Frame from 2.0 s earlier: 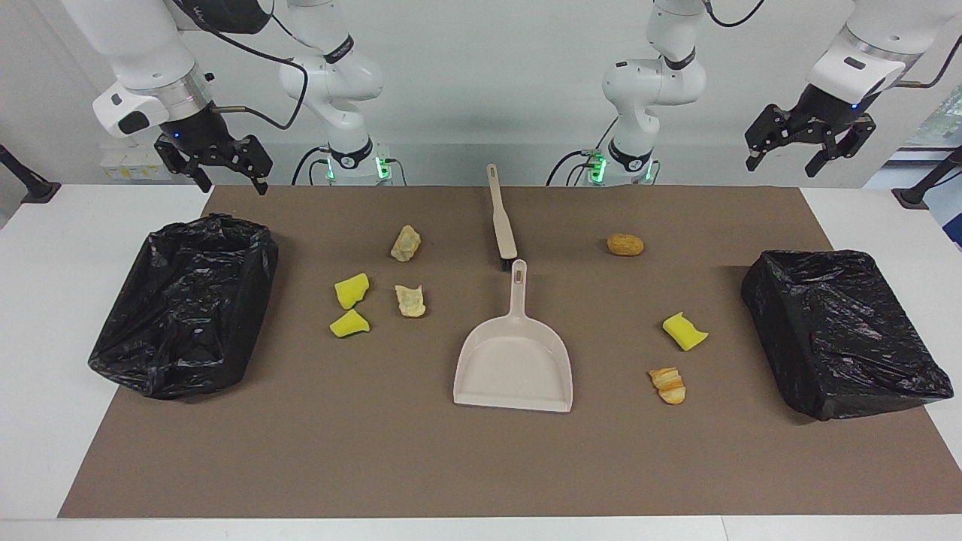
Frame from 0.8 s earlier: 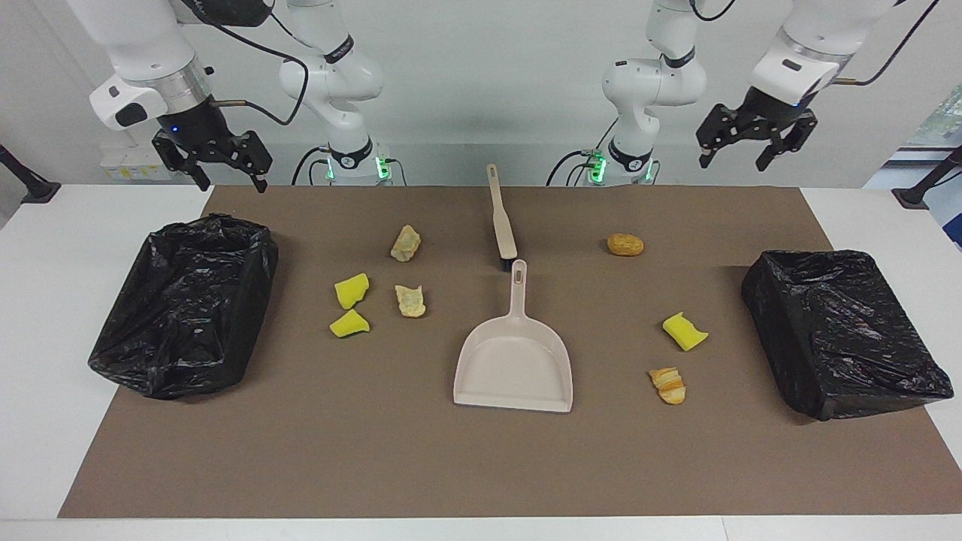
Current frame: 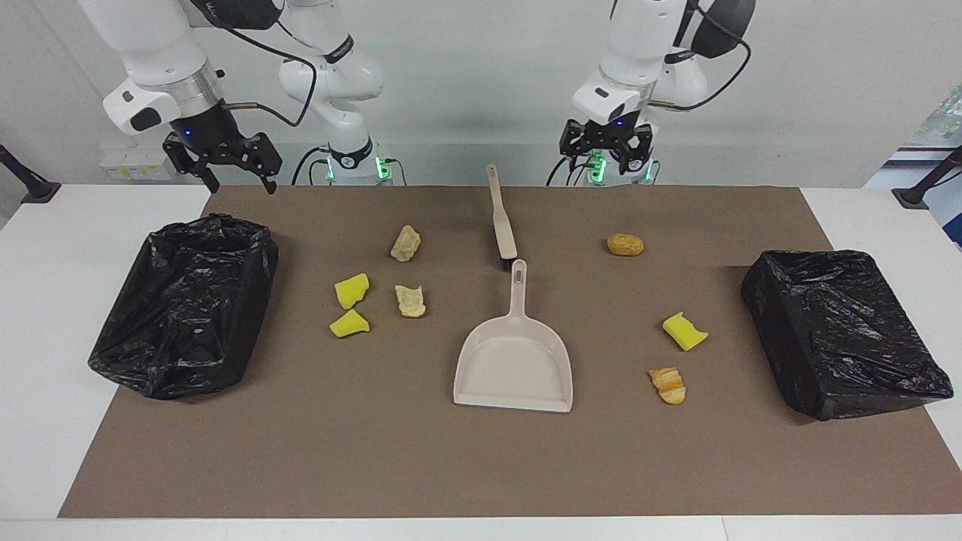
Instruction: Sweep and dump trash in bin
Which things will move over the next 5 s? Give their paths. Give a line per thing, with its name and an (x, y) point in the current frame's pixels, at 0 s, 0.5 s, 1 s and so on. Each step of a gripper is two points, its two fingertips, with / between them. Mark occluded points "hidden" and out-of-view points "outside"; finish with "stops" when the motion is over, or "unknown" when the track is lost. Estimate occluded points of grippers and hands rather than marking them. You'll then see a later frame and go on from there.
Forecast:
beige dustpan: (514, 355) (514, 355) (514, 355) (514, 355) (514, 355) (514, 355) (514, 355) (510, 364) (490, 356) (486, 320) (480, 289)
beige hand brush with black bristles: (502, 221) (502, 221) (502, 221) (509, 221) (528, 221) (574, 236) (638, 283) (688, 345) (727, 394) (715, 379) (702, 357)
orange striped pastry piece: (667, 385) (667, 385) (667, 385) (667, 385) (667, 385) (667, 385) (667, 385) (667, 385) (667, 385) (662, 373) (654, 353)
robot's left gripper: (540, 171)/(583, 173) (487, 176)/(523, 178) (475, 191)/(509, 193) (485, 197)/(501, 198) (509, 194)/(519, 194) (573, 198)/(584, 199) (652, 245)/(663, 249) (698, 310)/(711, 316) (758, 362)/(770, 372) (755, 371)/(764, 381) (739, 341)/(746, 351)
robot's right gripper: (223, 196)/(276, 197) (272, 236)/(322, 234) (364, 278)/(411, 279) (423, 287)/(468, 284) (463, 291)/(506, 289) (494, 287)/(535, 287) (503, 292)/(533, 292) (503, 300)/(516, 298) (450, 295)/(463, 289) (430, 279)/(438, 269) (421, 264)/(426, 252)

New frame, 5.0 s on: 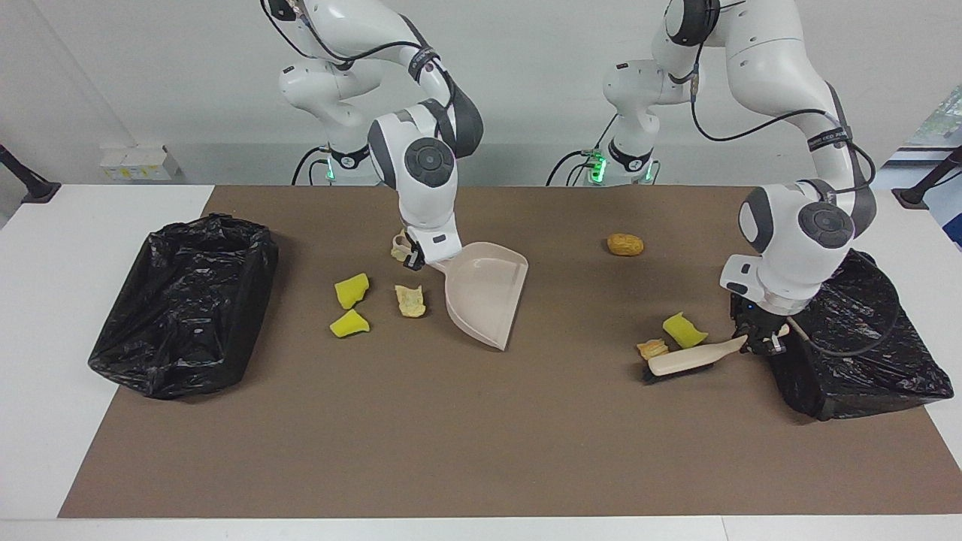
beige dustpan: (479, 289) (476, 283) (469, 275) (465, 275) stops
beige hand brush with black bristles: (702, 356) (691, 332) (664, 275) (657, 245) (640, 220) (632, 222) (640, 236) (664, 244) (694, 249) (708, 253) (701, 257)
brown oval bread roll: (625, 243) (625, 243) (625, 243) (625, 243) (625, 242) (626, 243) (632, 260) stops
yellow sponge piece: (684, 331) (676, 314) (657, 273) (659, 276) (658, 275) (658, 275) (663, 279) stops
orange striped pastry piece: (654, 352) (642, 332) (620, 296) stops
robot's left gripper: (738, 339)/(745, 350) (716, 294)/(722, 304) (692, 254)/(700, 262) (693, 211)/(702, 219) (670, 192)/(676, 201) (662, 200)/(667, 208) (667, 226)/(674, 234) (689, 214)/(698, 222) (720, 213)/(732, 217) (713, 216)/(725, 215) (678, 221)/(689, 218)
robot's right gripper: (420, 263)/(426, 252) (416, 261)/(419, 249) (410, 264)/(413, 252) (405, 272)/(406, 260) stops

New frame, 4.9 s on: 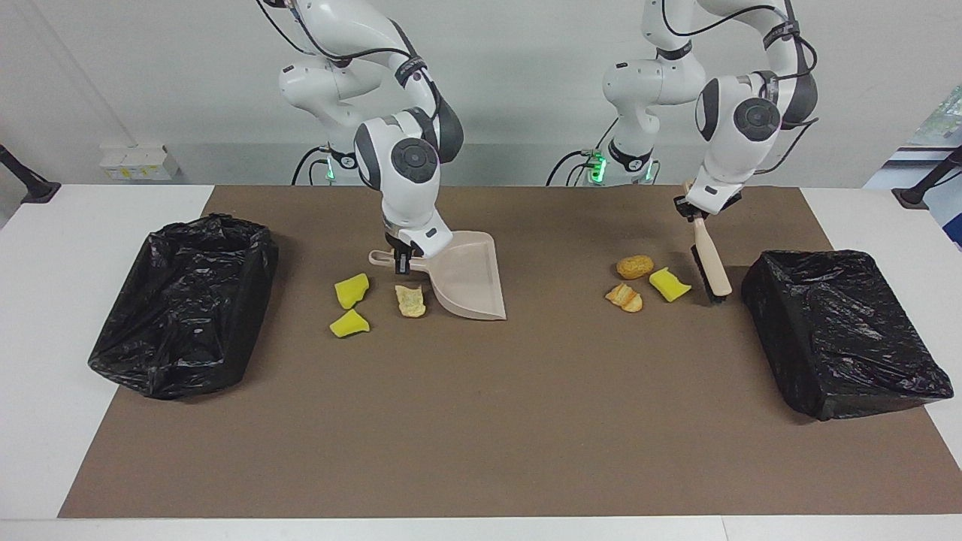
beige hand brush with black bristles: (708, 257) (673, 261) (618, 273) (574, 276) (534, 272) (495, 266) (486, 257) (506, 257) (533, 237) (538, 231) (529, 239)
brown oval bread roll: (634, 266) (625, 267) (589, 268) (545, 266) (520, 258) (500, 248) (499, 249) (508, 244) (506, 243) stops
yellow sponge piece: (669, 284) (655, 286) (604, 292) (556, 294) (513, 288) (472, 279) (463, 277) stops
orange striped pastry piece: (624, 298) (615, 298) (579, 296) (532, 292) (493, 283) (455, 273) (442, 272) (445, 272) (438, 269) stops
robot's left gripper: (689, 219)/(700, 217) (642, 232)/(652, 229) (595, 246)/(605, 244) (555, 245)/(565, 244) (525, 237)/(536, 237) (486, 232)/(497, 234) (478, 222)/(488, 223) (495, 222)/(505, 221) (518, 199)/(528, 196) (510, 206)/(519, 203) (485, 219)/(494, 217)
robot's right gripper: (401, 271)/(401, 259) (400, 270)/(401, 258) (400, 270)/(401, 258) (400, 270)/(400, 258) (398, 271)/(398, 259) (391, 271)/(392, 260) (390, 271)/(391, 260) (389, 270)/(390, 258) (383, 269)/(384, 257) stops

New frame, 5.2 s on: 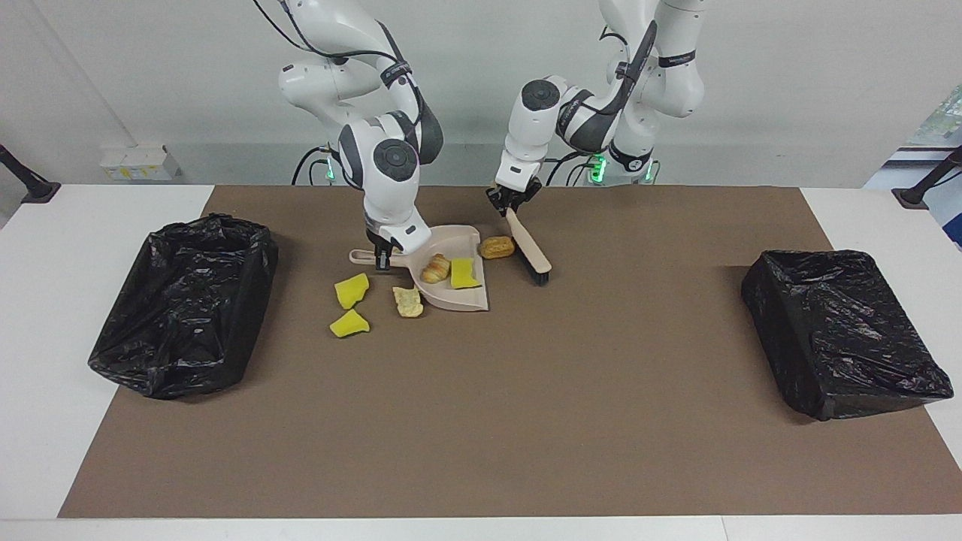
beige dustpan: (442, 266) (437, 266) (424, 267) (405, 267) (319, 272) (221, 270) (154, 261) (129, 255) (124, 249) (176, 266) (275, 297)
beige hand brush with black bristles: (526, 242) (485, 243) (499, 243) (495, 235) (496, 212) stops
brown oval bread roll: (498, 246) (458, 246) (447, 248) (428, 247) (347, 250) (258, 250) (201, 247) (207, 261) (234, 272) (231, 269) hidden
yellow sponge piece: (464, 274) (441, 282) (429, 283) (408, 283) (317, 290) (218, 289) (161, 282) (173, 300) (190, 325) stops
orange striped pastry piece: (436, 269) (427, 269) (415, 270) (395, 270) (307, 275) (209, 272) (151, 261) (169, 276) (210, 304) (209, 304) hidden
robot's left gripper: (468, 218)/(478, 216) (462, 213)/(472, 212) (481, 213)/(491, 211) (479, 200)/(489, 199) (484, 181)/(494, 180) (485, 181)/(494, 180) (485, 191)/(516, 191) (533, 219)/(571, 219) (622, 238)/(666, 240) (693, 196)/(745, 200) (714, 200)/(769, 204)
robot's right gripper: (380, 268)/(381, 256) (378, 268)/(379, 256) (363, 268)/(364, 256) (327, 270)/(328, 257) (249, 270)/(253, 257) (135, 261)/(142, 247) (56, 232)/(65, 218) (31, 220)/(41, 206) (11, 198)/(22, 184) (86, 223)/(98, 210) (211, 242)/(225, 232)

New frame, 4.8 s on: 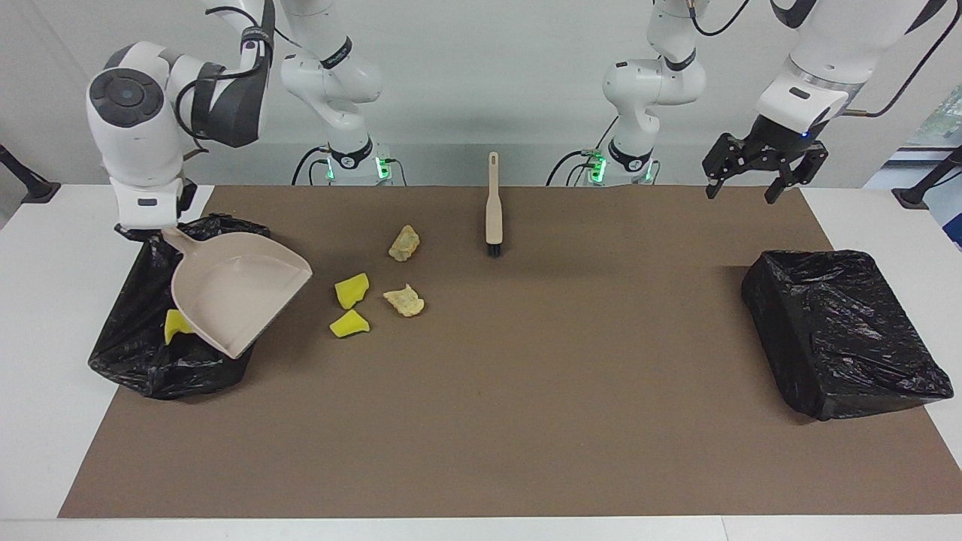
beige dustpan: (234, 289) (334, 308) (430, 325) (483, 331) (498, 340) (499, 346) stops
robot's left gripper: (714, 195)/(768, 198) (716, 195)/(771, 199) (717, 192)/(772, 195) (727, 177)/(783, 180) (727, 177)/(783, 180) (727, 177)/(784, 180) (705, 190)/(760, 194) (578, 241)/(626, 245) (496, 278)/(539, 282) (490, 282)/(530, 288) (494, 289)/(520, 293)
robot's right gripper: (153, 236)/(167, 226) (291, 245)/(306, 238) (420, 259)/(434, 257) (491, 269)/(504, 269) (494, 281)/(511, 281) (473, 282)/(514, 279) (390, 289)/(436, 278) (293, 301)/(342, 288) (217, 282)/(272, 276) (213, 213)/(268, 216) (220, 201)/(272, 206)

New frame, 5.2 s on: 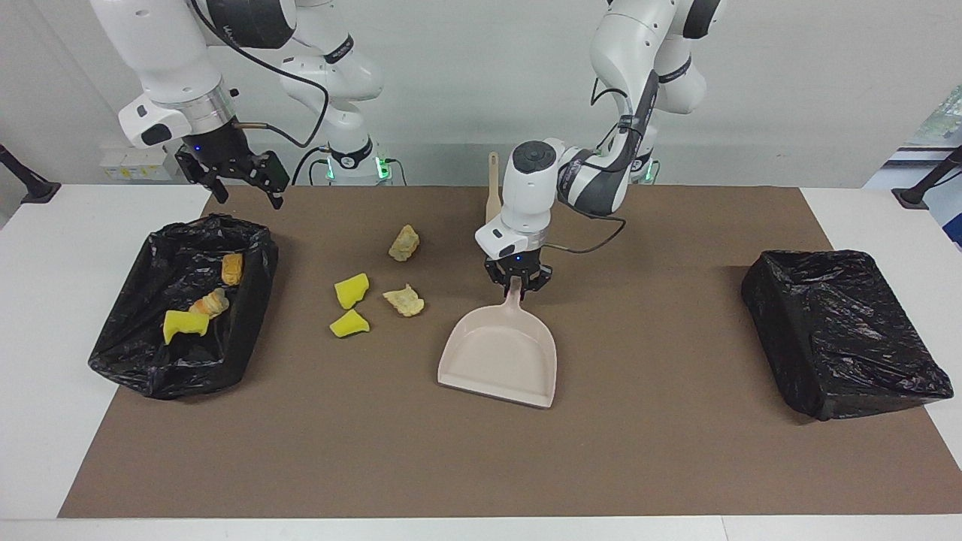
beige dustpan: (501, 350) (532, 358) (578, 341) (595, 321) (601, 313) (615, 300) (613, 299) (609, 296) (607, 295) (580, 292) (579, 292)
robot's left gripper: (508, 296)/(521, 298) (561, 303)/(573, 310) (632, 302)/(641, 312) (654, 288)/(658, 299) (667, 282)/(671, 294) (668, 280)/(672, 291) (665, 277)/(670, 288) (665, 276)/(670, 288) (651, 275)/(655, 286) (632, 272)/(636, 283) (627, 273)/(632, 284)
robot's right gripper: (226, 200)/(277, 205) (229, 200)/(280, 205) (230, 200)/(280, 205) (251, 202)/(301, 207) (346, 218)/(391, 222) (439, 208)/(477, 215) (486, 189)/(519, 195) (486, 197)/(506, 201) (484, 190)/(504, 193) (487, 179)/(505, 182) (487, 177)/(505, 181)

